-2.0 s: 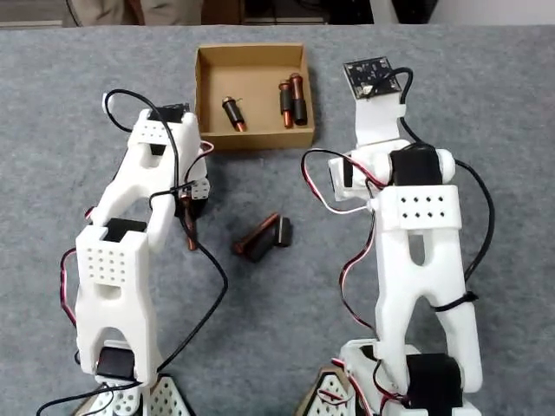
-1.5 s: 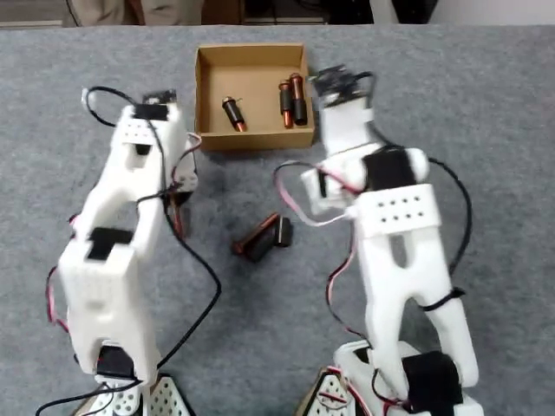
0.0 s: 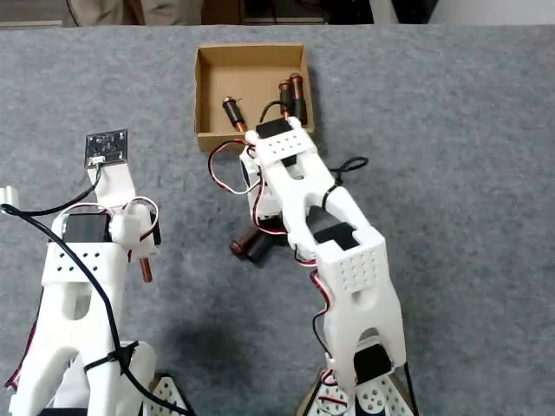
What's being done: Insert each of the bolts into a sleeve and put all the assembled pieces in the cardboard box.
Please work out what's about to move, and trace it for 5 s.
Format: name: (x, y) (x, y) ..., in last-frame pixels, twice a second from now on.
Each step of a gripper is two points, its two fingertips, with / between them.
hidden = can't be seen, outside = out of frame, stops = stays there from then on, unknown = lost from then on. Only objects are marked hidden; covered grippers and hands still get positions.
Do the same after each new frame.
copper bolt: (142, 253) (141, 250) (136, 232) (118, 180) (127, 127) (195, 129) (240, 154) (260, 185) (252, 192) stops
black sleeve: (283, 231) (284, 226) (292, 202) (311, 159) (274, 174) (260, 201) hidden hidden (259, 227) stops
left gripper: (134, 244)/(148, 241) (133, 240)/(147, 237) (128, 220)/(142, 218) (106, 175)/(125, 172) (115, 122)/(136, 117) (184, 123)/(206, 122) (229, 147)/(251, 150) (250, 176)/(270, 182) (242, 184)/(261, 190) stops
right gripper: (271, 236)/(297, 232) (276, 229)/(292, 227) (284, 205)/(302, 201) (298, 166)/(323, 158) (259, 175)/(283, 166) (246, 202)/(267, 193) (245, 218)/(265, 209) (247, 226)/(267, 217) stops

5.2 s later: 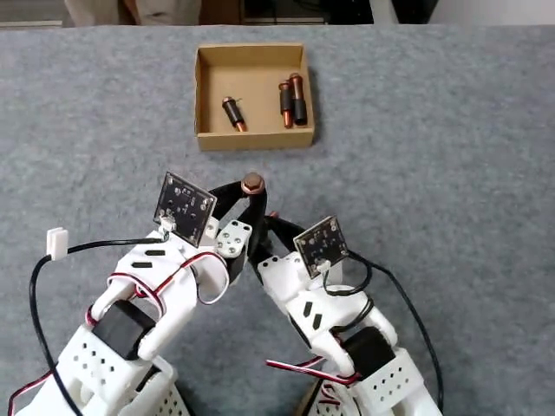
copper bolt: (252, 195) (253, 201) (255, 204) (257, 206) (260, 207) (264, 206) (262, 212) (261, 224) (271, 207) (292, 122) hidden
black sleeve: (259, 228) hidden hidden hidden hidden (259, 230) (259, 230) hidden (270, 210) (292, 125) hidden
left gripper: (243, 185)/(262, 192) (244, 191)/(263, 198) (245, 194)/(265, 201) (248, 195)/(267, 202) (253, 198)/(275, 207) (257, 200)/(286, 211) (253, 196)/(286, 210) (238, 183)/(279, 202) (184, 162)/(226, 172) (47, 193)/(88, 176) (35, 198)/(74, 179)
right gripper: (248, 231)/(268, 220) (248, 233)/(268, 222) (248, 233)/(268, 223) (248, 233)/(268, 223) (248, 233)/(268, 223) (248, 233)/(268, 223) (248, 233)/(268, 223) (249, 231)/(270, 220) (259, 205)/(283, 196) (276, 116)/(305, 112) (268, 103)/(294, 98)

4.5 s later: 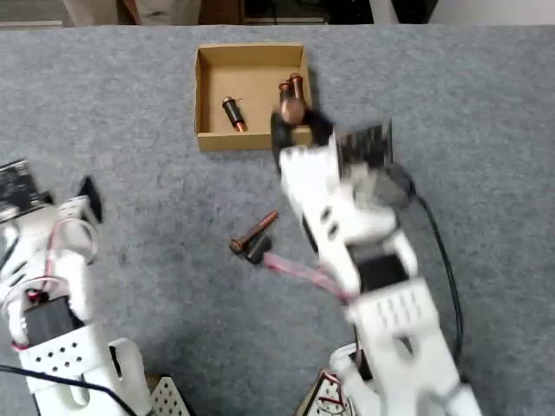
copper bolt: (292, 122) hidden hidden (256, 79) stops
black sleeve: (292, 125) hidden hidden (253, 81) stops
copper bolt: (254, 232) (254, 232) (254, 232) (254, 232) (254, 232) (254, 232) (234, 229) (195, 214) (146, 236) (146, 230) (149, 222)
left gripper: (48, 192)/(88, 176) (36, 198)/(75, 178) (24, 204)/(62, 181) (75, 203)/(115, 188) (180, 217)/(215, 216) (229, 227)/(250, 242) (226, 226)/(238, 237) (177, 215)/(184, 226) (125, 232)/(128, 246) (125, 225)/(127, 239) (129, 217)/(131, 231)
right gripper: (277, 117)/(306, 113) (269, 104)/(295, 99) (260, 92)/(283, 86) (267, 94)/(292, 87) (300, 171)/(328, 165) (362, 227)/(390, 229) (368, 228)/(395, 232) (368, 227)/(395, 231) (368, 227)/(395, 231) (367, 224)/(395, 228) (367, 221)/(394, 225)

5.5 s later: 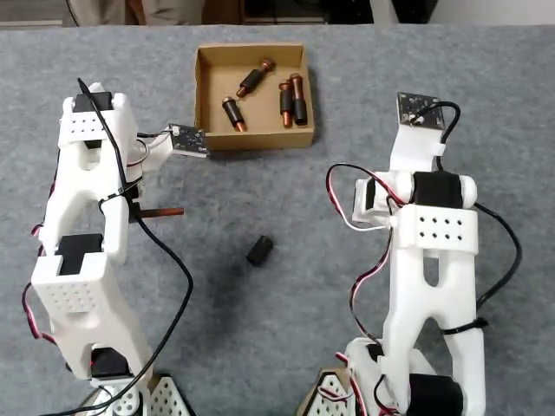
copper bolt: (154, 213) (157, 211) (160, 209) (164, 209) (171, 221) (173, 220) (176, 219) (178, 217) (180, 211) stops
left gripper: (133, 208)/(134, 222) (136, 207)/(139, 221) (139, 207)/(143, 220) (143, 207)/(147, 221) (149, 213)/(149, 227) (152, 213)/(153, 227) (155, 213)/(157, 226) (157, 211)/(164, 227) (156, 207)/(184, 224) (161, 211)/(198, 206) (163, 232)/(191, 208)

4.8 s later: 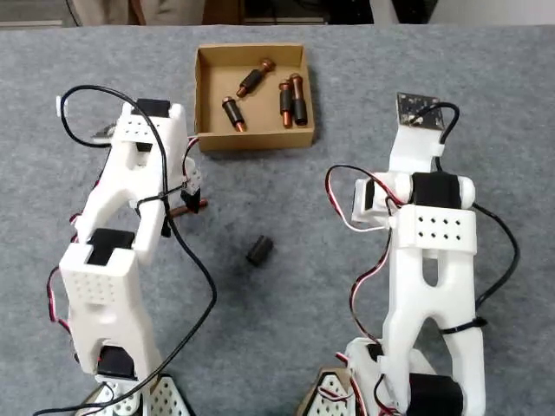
copper bolt: (180, 211) (180, 211) (180, 211) (174, 221) (150, 202) hidden hidden hidden hidden hidden hidden
left gripper: (166, 236)/(196, 213) (160, 226)/(184, 200) (161, 229)/(181, 207) (158, 221)/(170, 209) (143, 194)/(157, 192) (142, 197)/(154, 205) (158, 196)/(170, 204) (125, 187)/(137, 195) (110, 198)/(123, 207) (111, 218)/(125, 227) (112, 225)/(126, 234)
right gripper: (366, 219)/(394, 223) (364, 224)/(392, 227) (364, 224)/(392, 227) (364, 224)/(392, 227) (348, 224)/(376, 225) (273, 228)/(301, 231) (262, 218)/(289, 221) (249, 236)/(277, 241) (244, 244)/(272, 250) (243, 244)/(269, 251) (241, 245)/(262, 251)

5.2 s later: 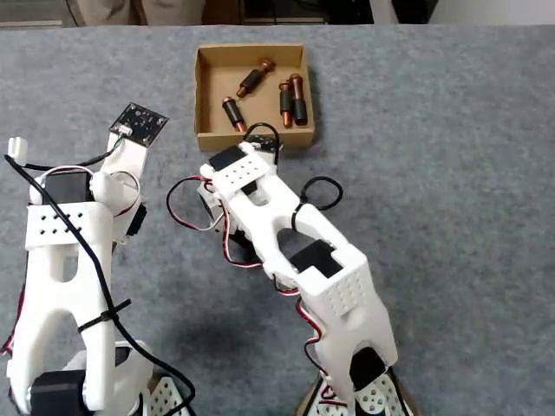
copper bolt: hidden hidden hidden hidden (139, 133) (201, 159) (217, 187) (222, 197) (226, 200) (228, 203) (227, 205)
black sleeve: (251, 248) (252, 246) (258, 232) (254, 208) (250, 184) (236, 226) (234, 237) stops
left gripper: (112, 225)/(126, 234) (112, 219)/(126, 226) (110, 176)/(128, 179) (118, 151)/(137, 152) (126, 127)/(147, 125) (188, 150)/(210, 153) (204, 178)/(226, 184) (210, 189)/(231, 195) (215, 192)/(234, 198) (216, 195)/(236, 201) (215, 197)/(235, 203)
right gripper: (240, 245)/(259, 250) (243, 243)/(261, 248) (247, 229)/(268, 230) (241, 206)/(263, 202) (235, 184)/(258, 174) (222, 226)/(242, 215) (221, 238)/(240, 227) stops

